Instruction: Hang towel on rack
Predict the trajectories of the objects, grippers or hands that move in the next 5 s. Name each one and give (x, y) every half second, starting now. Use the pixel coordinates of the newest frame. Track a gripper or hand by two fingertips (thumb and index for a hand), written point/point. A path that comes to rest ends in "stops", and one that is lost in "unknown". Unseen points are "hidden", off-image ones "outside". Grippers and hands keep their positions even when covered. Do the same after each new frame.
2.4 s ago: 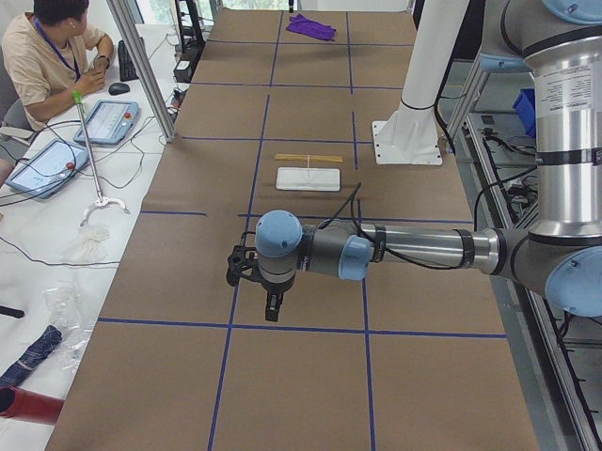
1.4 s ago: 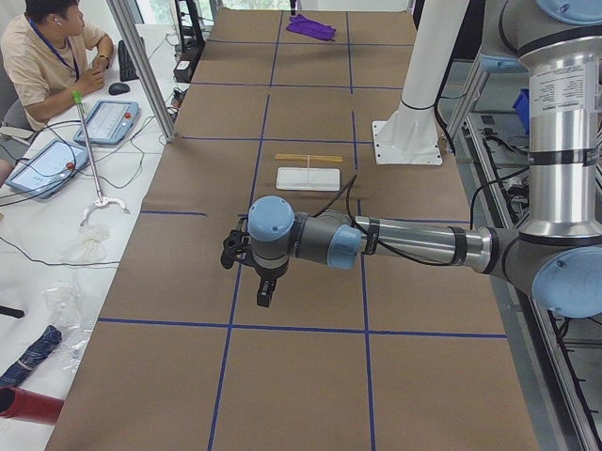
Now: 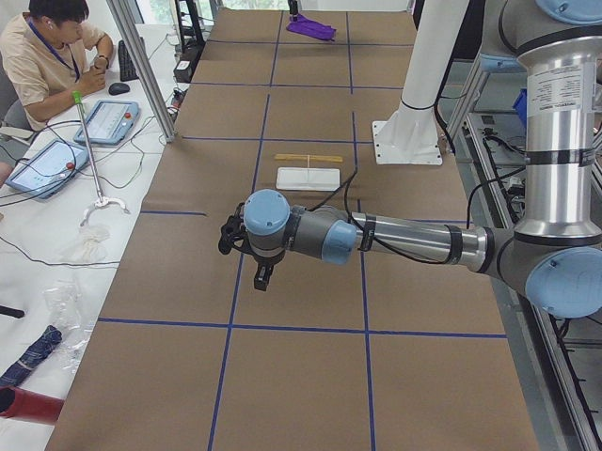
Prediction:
robot's left gripper: (264, 282)/(274, 251) (262, 278)/(273, 247) (260, 275)/(271, 244) stops
robot's right gripper: (296, 20)/(293, 13) (293, 13)/(290, 7) (300, 15)/(297, 9) (306, 18)/(305, 13) (309, 20)/(307, 15) (310, 19)/(309, 13) (311, 19)/(310, 13) (313, 20)/(312, 15) (312, 20)/(312, 16) (309, 18)/(309, 18) (298, 14)/(298, 14)

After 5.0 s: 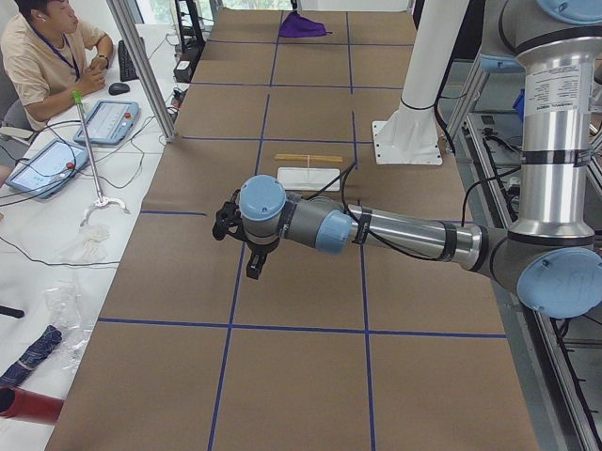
purple towel: (301, 27) (283, 26) (278, 39) (281, 50) (285, 59) (290, 67) (291, 69) stops
hand on the left: (99, 70)/(103, 73) (99, 70)/(103, 74) (99, 70)/(103, 74) (91, 60)/(96, 62) (79, 44)/(86, 44) (67, 28)/(75, 27) (74, 36)/(81, 36) (85, 50)/(91, 51) (95, 63)/(101, 67) stops
robot's left gripper: (257, 271)/(269, 241) (248, 264)/(261, 234) (241, 230)/(249, 201) (251, 166)/(250, 140) (277, 119)/(266, 98) (282, 100)/(266, 81) (277, 91)/(260, 73) (276, 90)/(259, 72) (279, 90)/(263, 72) (276, 84)/(268, 75) (273, 78)/(273, 77)
robot's right gripper: (297, 13)/(297, 13) (285, 5)/(285, 5) (279, 16)/(279, 16) (282, 37)/(282, 37) (286, 46)/(285, 46) stops

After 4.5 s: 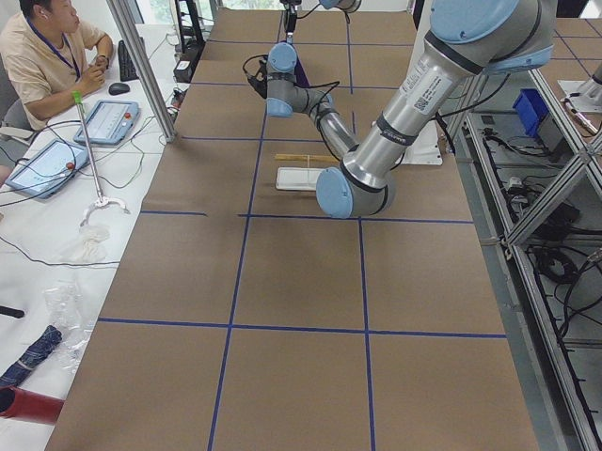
purple towel: (293, 70) (293, 71) (295, 85) (298, 111) (300, 136) (305, 152) (311, 165) (312, 167) stops
robot's left gripper: (276, 85)/(267, 74) (273, 78)/(273, 78) (274, 77)/(273, 77) (283, 85)/(282, 85) (297, 99)/(297, 99) (312, 147)/(312, 146) (305, 174)/(303, 170) (299, 187)/(291, 165) (266, 228)/(268, 200) (229, 283)/(243, 256) (235, 311)/(250, 282)
robot's right gripper: (289, 45)/(289, 45) (289, 46)/(289, 46) (290, 46)/(288, 46) (289, 41)/(286, 42) (284, 39)/(282, 39) (279, 39)/(278, 38) (276, 37)/(276, 35) (271, 32)/(272, 30) (261, 20)/(264, 16) (266, 10)/(266, 1) (278, 3)/outside

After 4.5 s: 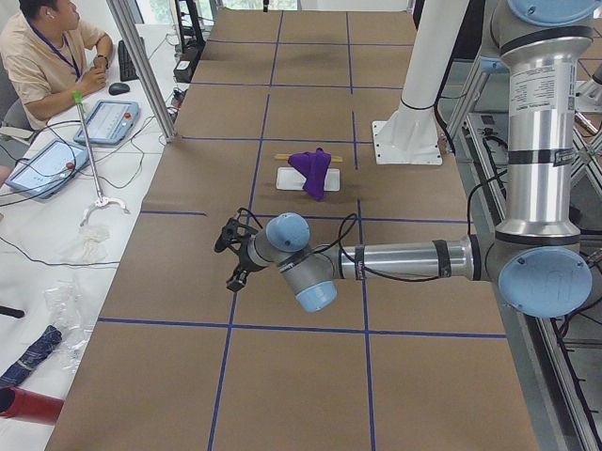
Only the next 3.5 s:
robot's left gripper: (231, 279)/(244, 252) (232, 311)/(248, 283) (262, 298)/(271, 267) (268, 305)/(276, 274) (268, 303)/(277, 272) (260, 296)/(270, 265) (249, 305)/(261, 275) (247, 292)/(259, 263)
robot's right gripper: (265, 11)/(265, 3) (277, 3)/outside (288, 7)/outside (292, 9)/(291, 2) stops

